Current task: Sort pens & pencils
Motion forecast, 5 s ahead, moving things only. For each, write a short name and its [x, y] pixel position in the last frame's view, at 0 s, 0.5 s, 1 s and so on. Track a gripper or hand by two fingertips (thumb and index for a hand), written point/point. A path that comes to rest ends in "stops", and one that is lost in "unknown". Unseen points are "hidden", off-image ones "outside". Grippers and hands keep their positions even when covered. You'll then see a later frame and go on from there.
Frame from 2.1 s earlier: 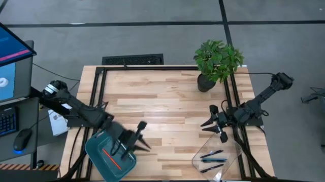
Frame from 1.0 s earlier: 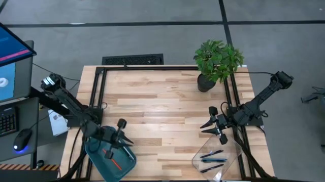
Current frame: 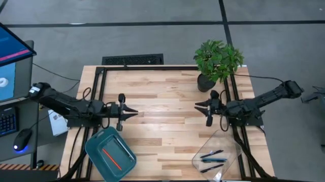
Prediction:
robot's left gripper: [138, 112]/[138, 114] [140, 107]/[140, 109] [140, 107]/[140, 109] [140, 109]/[139, 111] [142, 112]/[142, 114] [143, 113]/[143, 114] [139, 113]/[139, 114] [135, 111]/[134, 112] [131, 111]/[131, 112] stops
robot's right gripper: [195, 108]/[195, 104] [194, 99]/[195, 96] [196, 99]/[197, 96] [200, 105]/[201, 101] [200, 110]/[200, 107] [200, 111]/[200, 108] stops

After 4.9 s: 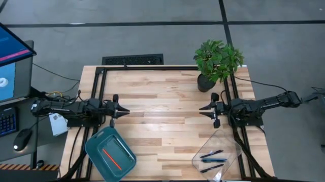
human hand: outside outside outside outside outside outside [0, 179]/[3, 166] [3, 154]/[9, 143] [10, 140]/[17, 133] stops

